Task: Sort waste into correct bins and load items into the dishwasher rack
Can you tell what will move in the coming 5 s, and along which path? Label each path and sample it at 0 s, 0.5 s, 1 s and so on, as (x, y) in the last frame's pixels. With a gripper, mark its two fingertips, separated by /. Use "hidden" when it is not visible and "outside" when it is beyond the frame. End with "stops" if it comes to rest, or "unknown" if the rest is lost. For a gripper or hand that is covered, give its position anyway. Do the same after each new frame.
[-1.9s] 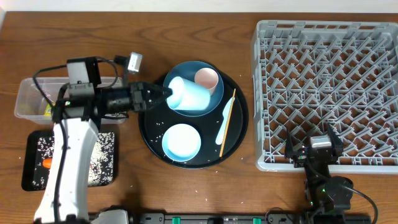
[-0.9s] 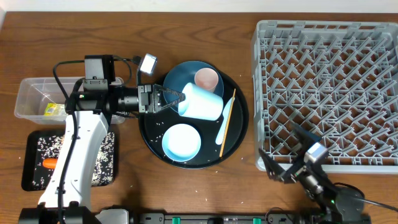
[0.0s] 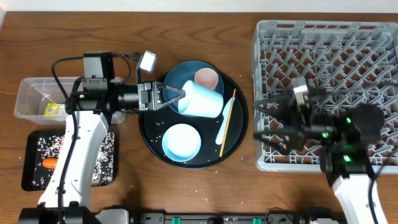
light blue cup: (201, 100) (213, 99) (220, 99) (218, 99) (214, 101) (213, 102) (211, 103) (212, 102) (215, 103) (213, 102) (215, 100)
robot's left gripper: (184, 93)/(184, 93) (201, 90)/(201, 90) stops
robot's right gripper: (255, 129)/(252, 105) (248, 110)/(245, 98) (237, 114)/(235, 100) (230, 117)/(228, 103) (229, 118)/(227, 103) (227, 118)/(225, 102) (222, 118)/(220, 102) (222, 117)/(220, 101) (221, 117)/(220, 101) (217, 117)/(217, 105) (221, 112)/(220, 103)

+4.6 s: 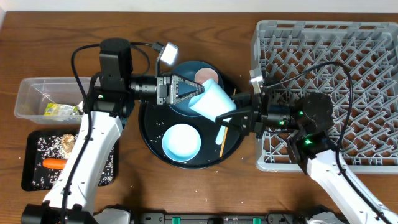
light blue cup: (213, 102) (216, 100) (223, 101) (223, 105) (226, 107) (232, 101) (256, 84) (297, 65) (314, 57) (314, 57) (303, 58)
robot's left gripper: (204, 89)/(204, 90) (203, 88)/(203, 89) (205, 89)/(205, 89) (208, 97)/(208, 97) (208, 106)/(208, 106) (212, 108)/(212, 109) (193, 96)/(193, 96) (184, 111)/(184, 111) (165, 114)/(186, 111) (162, 114)/(184, 111) (162, 114)/(184, 111)
robot's right gripper: (217, 114)/(217, 106) (223, 112)/(222, 103) (230, 112)/(229, 103) (230, 116)/(228, 107) (233, 115)/(231, 106) (235, 114)/(233, 105) (273, 83)/(272, 74) (320, 66)/(318, 63) (321, 66)/(319, 63) (321, 66)/(319, 63) (309, 66)/(305, 67)

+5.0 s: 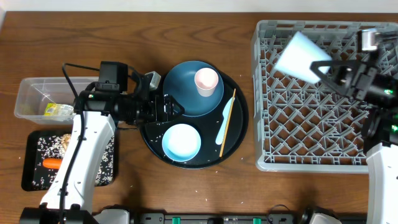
light blue cup: (303, 58) (302, 73) (317, 103) (302, 111) (288, 119) (281, 124) (279, 127) (278, 128) (277, 130) stops
robot's right gripper: (309, 66)/(305, 67) (307, 79)/(316, 83) (315, 105)/(331, 108) (285, 111)/(300, 111) (279, 121)/(294, 121) (276, 125)/(290, 125) (276, 128)/(290, 128) (277, 133)/(291, 134) (273, 133)/(287, 133) (271, 135)/(291, 136) (273, 122)/(299, 124)

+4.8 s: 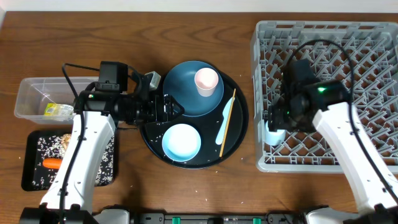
robot's left gripper: (161, 114)/(184, 111) (161, 114)/(184, 111) (161, 114)/(184, 111) (161, 114)/(184, 111) (162, 101)/(184, 100) (177, 85)/(199, 88) (177, 78)/(194, 74) (183, 78)/(200, 74) (190, 80)/(205, 78) (192, 83)/(202, 81) (191, 88)/(202, 86)
robot's right gripper: (272, 124)/(296, 125) (266, 123)/(300, 125) (265, 124)/(298, 125) (268, 125)/(296, 126) (268, 127)/(294, 129) (269, 132)/(296, 133) (267, 133)/(295, 134) (264, 133)/(297, 135) (264, 133)/(297, 136) (265, 138)/(299, 140) (265, 138)/(299, 141)

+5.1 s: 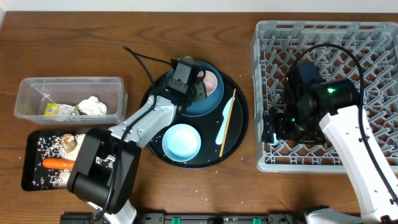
pink cup: (206, 83) (206, 83) (203, 65) (207, 85) (211, 95) (218, 101) (221, 103) (221, 102) (221, 101) (221, 100) (222, 98)
robot's left gripper: (193, 87)/(202, 85) (197, 84)/(198, 84) (191, 65)/(191, 65) (196, 86)/(196, 86) (199, 93)/(199, 93) (209, 100)/(209, 100) (211, 101)/(211, 101) (211, 100)/(211, 100) (211, 99)/(211, 100) (211, 99)/(211, 99) (210, 93)/(210, 93)
robot's right gripper: (265, 138)/(299, 140) (266, 137)/(299, 139) (239, 119)/(260, 115) (236, 113)/(241, 97) (237, 111)/(237, 89) (235, 112)/(234, 89) (231, 115)/(229, 93) (228, 114)/(227, 97) (228, 112)/(227, 99) (228, 112)/(227, 99) (229, 108)/(230, 97)

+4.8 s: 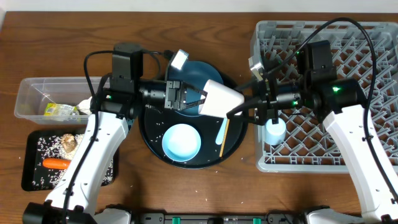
pink cup: (221, 100) (225, 95) (229, 91) (230, 90) (240, 89) (287, 93) (341, 108) (354, 119) (368, 130) (369, 133) (367, 134)
robot's left gripper: (211, 98)/(211, 98) (202, 87)/(202, 87) (206, 89)/(207, 89) (216, 101)/(216, 101) (212, 102)/(212, 102) (191, 116)/(192, 116) (184, 121)/(185, 121) (183, 129)/(184, 129) stops
robot's right gripper: (228, 111)/(228, 98) (234, 100)/(238, 92) (235, 98)/(240, 90) (235, 98)/(240, 90) (241, 90)/(248, 84) (290, 91)/(306, 93) (370, 110)/(386, 122) (382, 121)/(396, 134) (373, 123)/(386, 135) (372, 122)/(389, 139) (369, 114)/(387, 134)

